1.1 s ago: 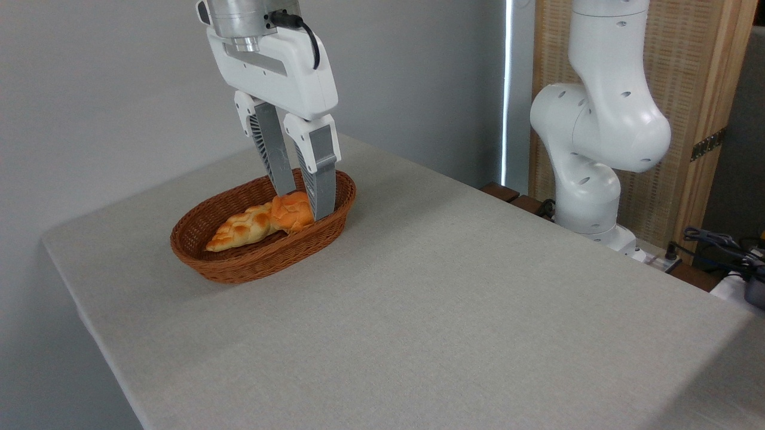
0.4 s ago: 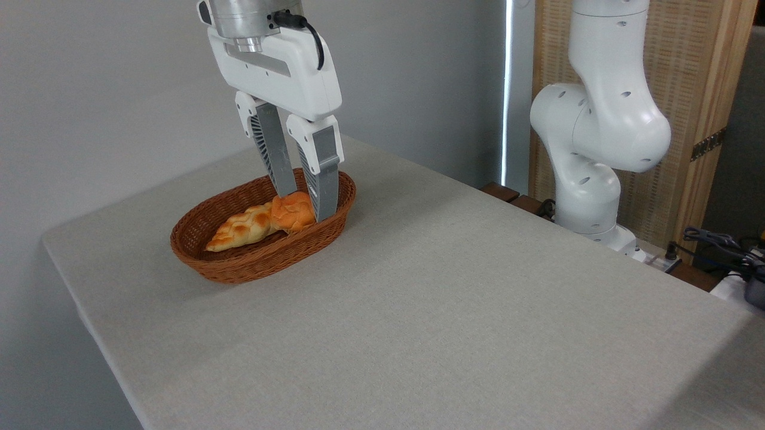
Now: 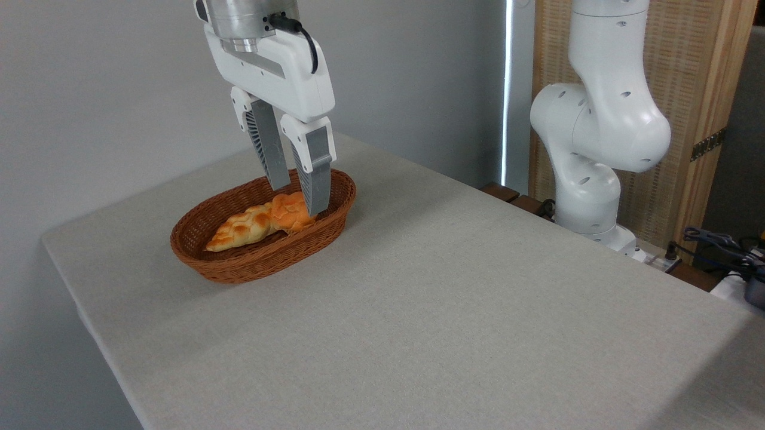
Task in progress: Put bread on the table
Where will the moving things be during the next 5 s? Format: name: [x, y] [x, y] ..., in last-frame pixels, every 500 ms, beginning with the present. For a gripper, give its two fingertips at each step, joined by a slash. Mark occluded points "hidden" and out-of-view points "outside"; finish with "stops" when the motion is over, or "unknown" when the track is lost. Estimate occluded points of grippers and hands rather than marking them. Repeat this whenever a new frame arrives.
round orange bread roll: [294, 213] [294, 213] [294, 213] [294, 213] [295, 213] [291, 210] [282, 200] [283, 239] [285, 302] [281, 322] [274, 331]
robot gripper: [280, 188]/[317, 214] [281, 177]/[307, 201] [274, 179]/[295, 202] [281, 201]/[300, 222] [286, 206]/[303, 224] [285, 204]/[296, 216] [274, 190]/[285, 202] [274, 226]/[287, 239] [276, 291]/[289, 305] [269, 309]/[286, 328] [270, 267]/[296, 290]

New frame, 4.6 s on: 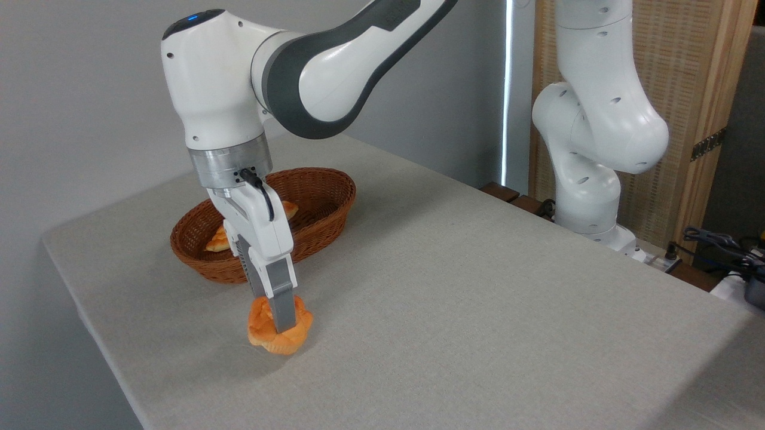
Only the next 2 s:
round orange bread roll: [280, 324] [273, 332] [268, 339] stops
robot gripper: [268, 311]/[286, 331] [271, 256]/[299, 280] [276, 208]/[313, 233] [285, 191]/[323, 214] [276, 202]/[314, 226]

